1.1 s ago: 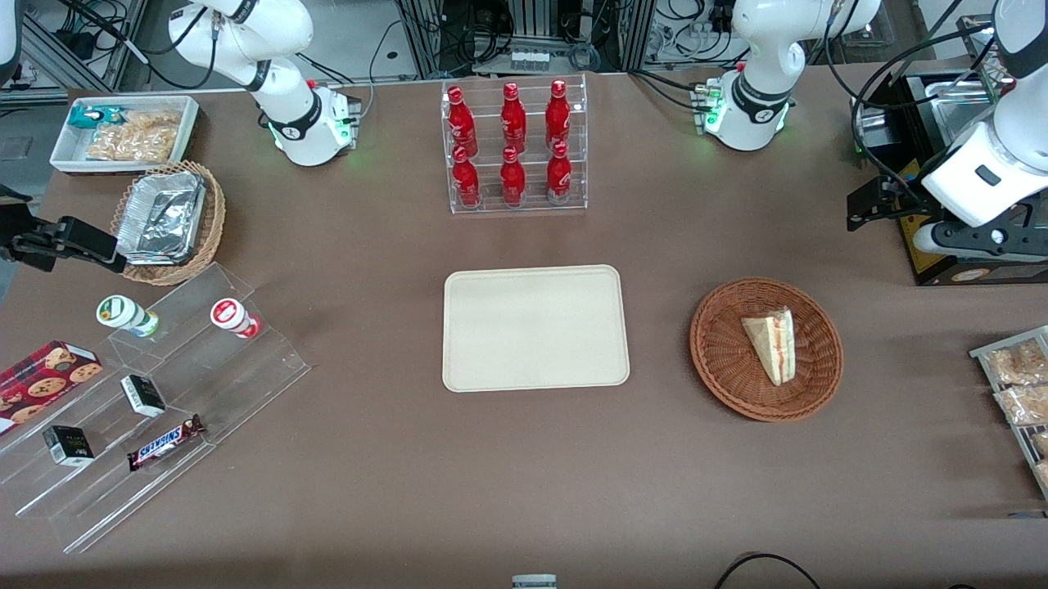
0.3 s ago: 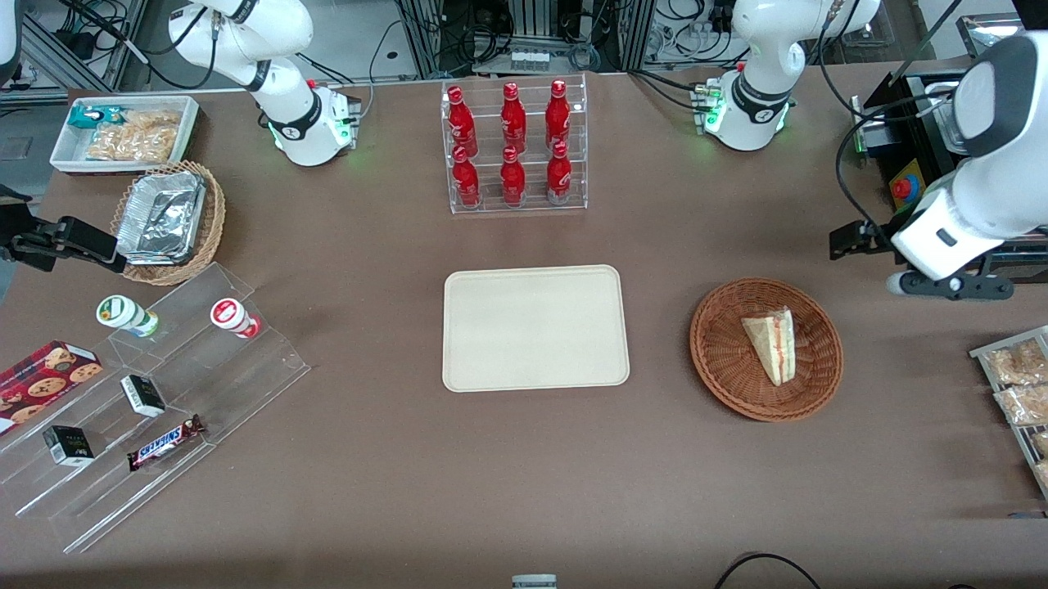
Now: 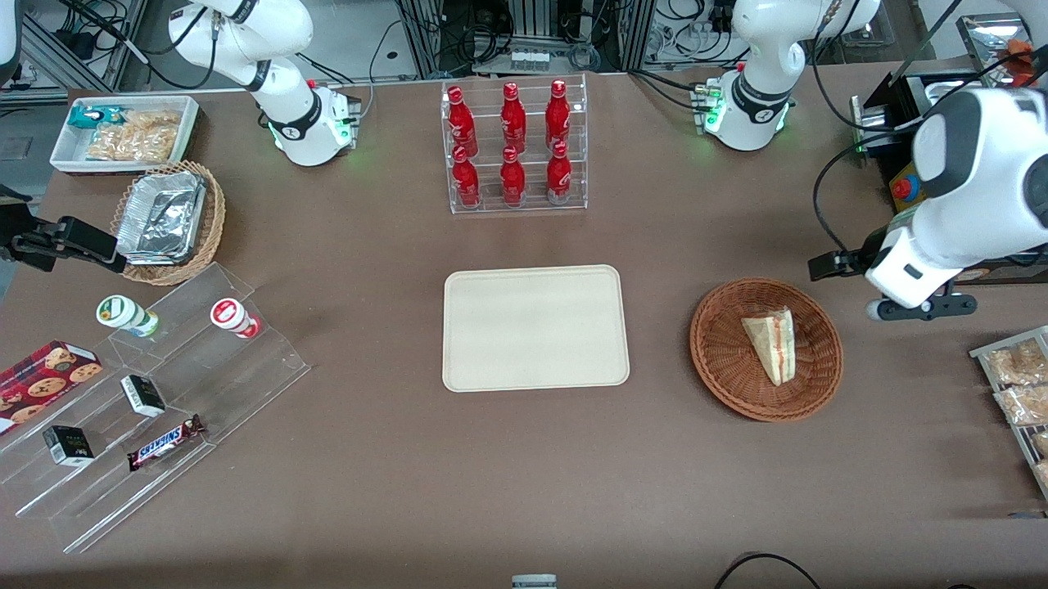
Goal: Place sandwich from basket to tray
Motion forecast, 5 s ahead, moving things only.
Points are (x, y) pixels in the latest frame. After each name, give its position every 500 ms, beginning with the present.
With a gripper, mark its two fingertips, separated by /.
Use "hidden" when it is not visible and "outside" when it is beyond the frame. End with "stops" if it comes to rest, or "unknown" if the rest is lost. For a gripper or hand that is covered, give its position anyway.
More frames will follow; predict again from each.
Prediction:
wrapped triangular sandwich: (771, 345) (771, 345) (771, 345) (771, 345) (771, 345) (773, 348) (766, 356) (718, 357) (653, 350) (594, 344) (557, 336)
gripper: (813, 276)/(866, 271) (785, 306)/(829, 290) (765, 324)/(808, 309) (755, 325)/(796, 311) (760, 329)/(796, 315) (765, 331)/(780, 325) (772, 340)/(780, 338) (713, 328)/(721, 328) (648, 321)/(655, 320) (592, 318)/(599, 317) (551, 312)/(559, 312)

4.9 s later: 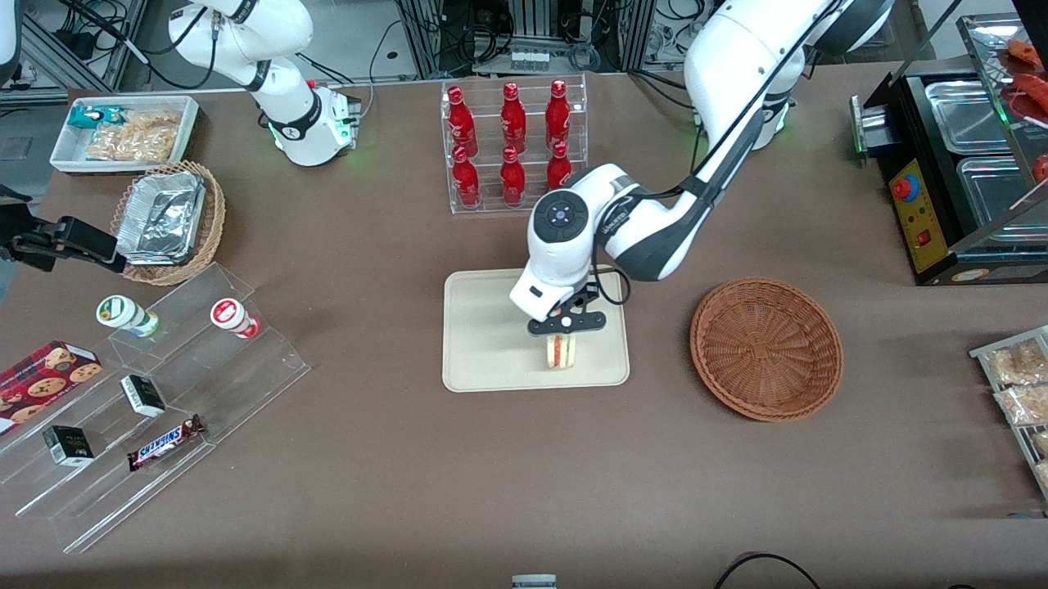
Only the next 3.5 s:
wrapped triangular sandwich: (560, 337) (549, 334) (540, 332) stops
gripper: (558, 312)/(565, 311) (546, 311)/(553, 310) (531, 314)/(556, 311) (557, 354)/(603, 344) (620, 369)/(670, 350) (754, 310)/(814, 296) (849, 246)/(915, 233) (852, 226)/(920, 216)

